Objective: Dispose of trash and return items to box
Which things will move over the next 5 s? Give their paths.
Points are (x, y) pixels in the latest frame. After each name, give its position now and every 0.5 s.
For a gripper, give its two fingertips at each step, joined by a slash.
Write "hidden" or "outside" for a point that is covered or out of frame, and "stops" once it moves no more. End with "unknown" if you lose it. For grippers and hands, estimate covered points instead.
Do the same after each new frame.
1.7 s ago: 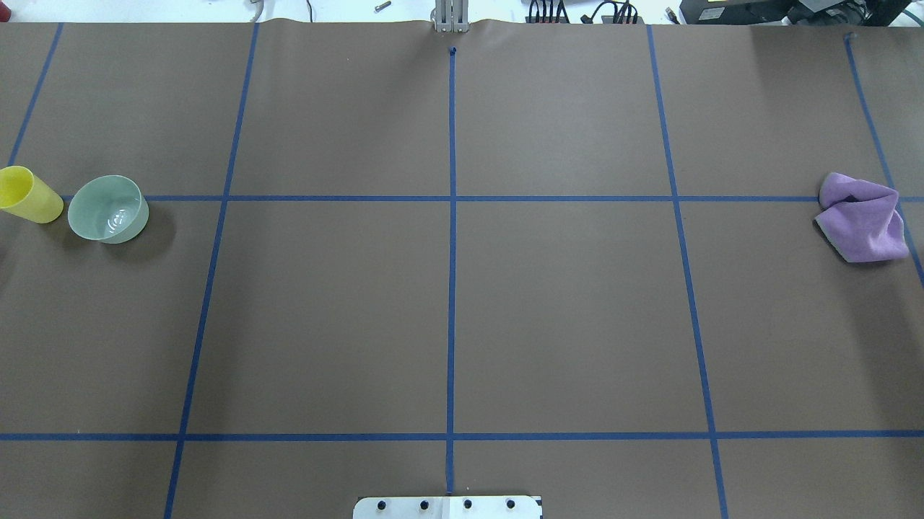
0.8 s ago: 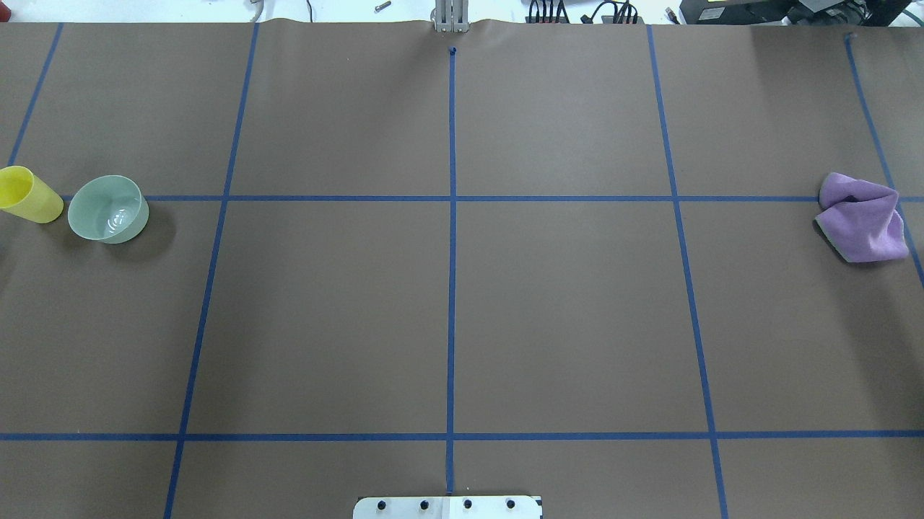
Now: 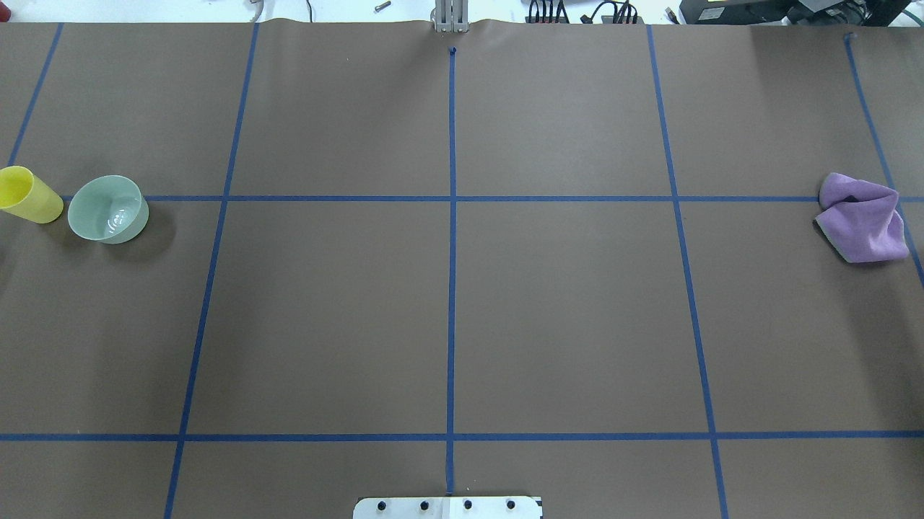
yellow cup: (27, 195) (27, 195) (27, 195) (29, 195) (23, 184) (3, 156) hidden hidden hidden hidden hidden
robot's left gripper: outside outside outside (1, 165)/(35, 185) (22, 178)/(26, 180) outside outside outside outside outside outside
robot's right gripper: outside outside (907, 197)/outside (905, 198)/outside (905, 197)/outside (904, 198)/outside stops

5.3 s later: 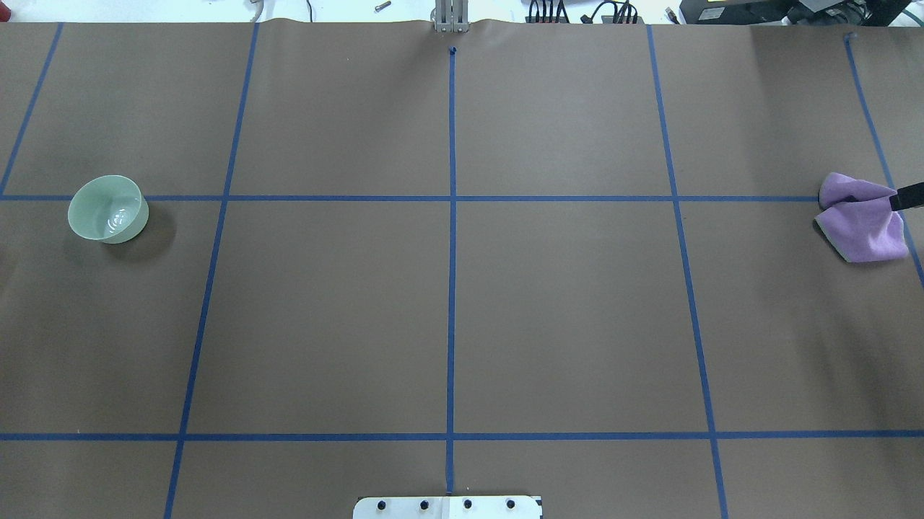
pale green bowl: (108, 209) (108, 209) (108, 209) (108, 209) (107, 211) (107, 211) (107, 211) (107, 211) (113, 209) (88, 190) hidden
robot's left gripper: outside outside outside (76, 193)/(114, 193) (110, 204)/(119, 204) (112, 201)/(123, 202) (55, 184)/(80, 189) (68, 190)/(92, 196) (83, 199)/(101, 204) (81, 191)/(82, 191) outside

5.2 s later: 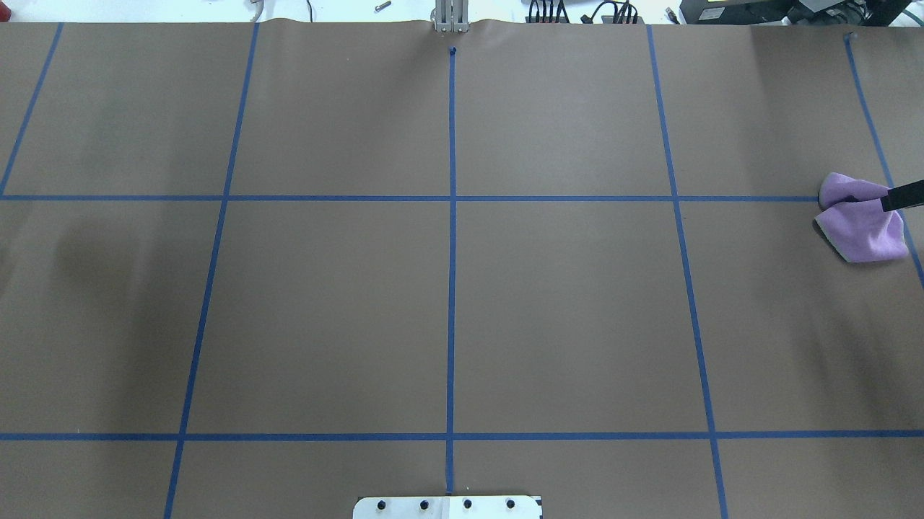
robot's right gripper: (889, 201)/outside (889, 201)/outside (889, 201)/outside (888, 199)/outside (888, 198)/outside (889, 197)/outside (886, 194)/outside (884, 192)/outside (884, 192)/outside (883, 191)/outside (876, 185)/outside

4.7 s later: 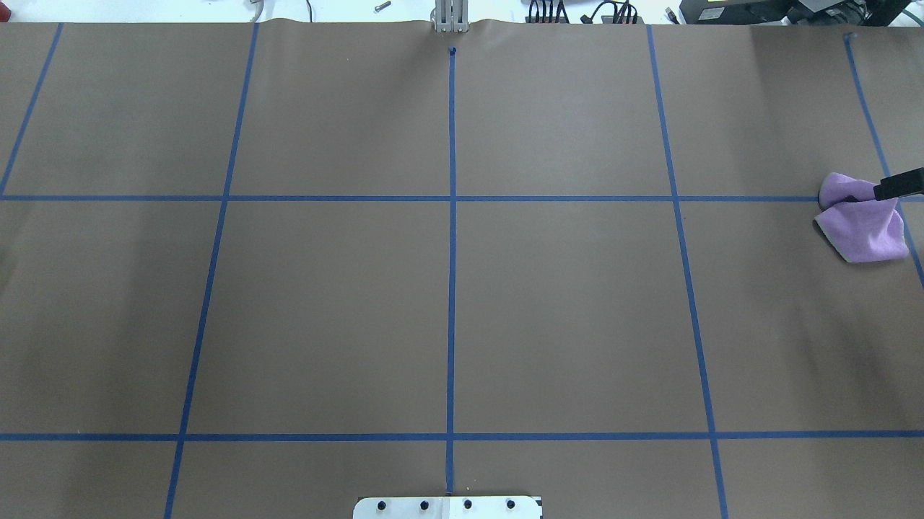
purple cloth: (861, 219) (861, 219) (861, 219) (861, 219) (861, 218) (861, 218) (870, 188) hidden hidden hidden hidden
robot's right gripper: (881, 189)/outside (859, 180)/(920, 175) (851, 193)/(912, 187) (869, 197)/(923, 190) (883, 192)/(903, 189) (891, 186)/(893, 186) (910, 161)/(911, 161) outside outside outside outside

